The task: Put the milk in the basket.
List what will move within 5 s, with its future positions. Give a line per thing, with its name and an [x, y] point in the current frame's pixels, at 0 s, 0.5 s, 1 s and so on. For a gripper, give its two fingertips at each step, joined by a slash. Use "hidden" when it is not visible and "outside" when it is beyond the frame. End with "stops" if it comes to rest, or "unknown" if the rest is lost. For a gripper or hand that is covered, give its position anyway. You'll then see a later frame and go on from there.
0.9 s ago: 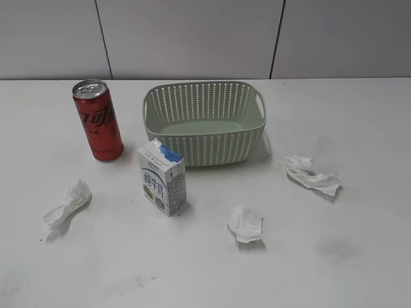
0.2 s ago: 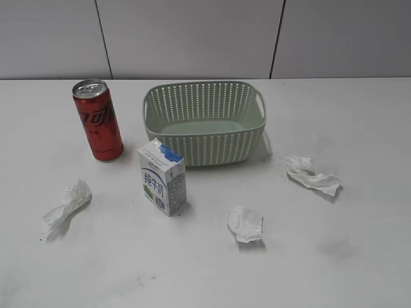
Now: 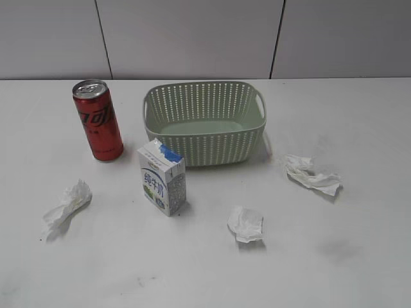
white and blue milk carton: [162, 178] [162, 178] [162, 178] [162, 178] [162, 178] [164, 174] [165, 169] [208, 76] [215, 94] [211, 117] [211, 117]
robot's right gripper: outside [407, 97]/outside [228, 91]/[263, 74] [147, 144]/[181, 120] [151, 179]/[180, 155] [149, 190]/[172, 170] [154, 172]/[171, 158] [195, 72]/[214, 63] [206, 97]/[222, 89] [198, 118]/[221, 105] [196, 32]/[232, 17]

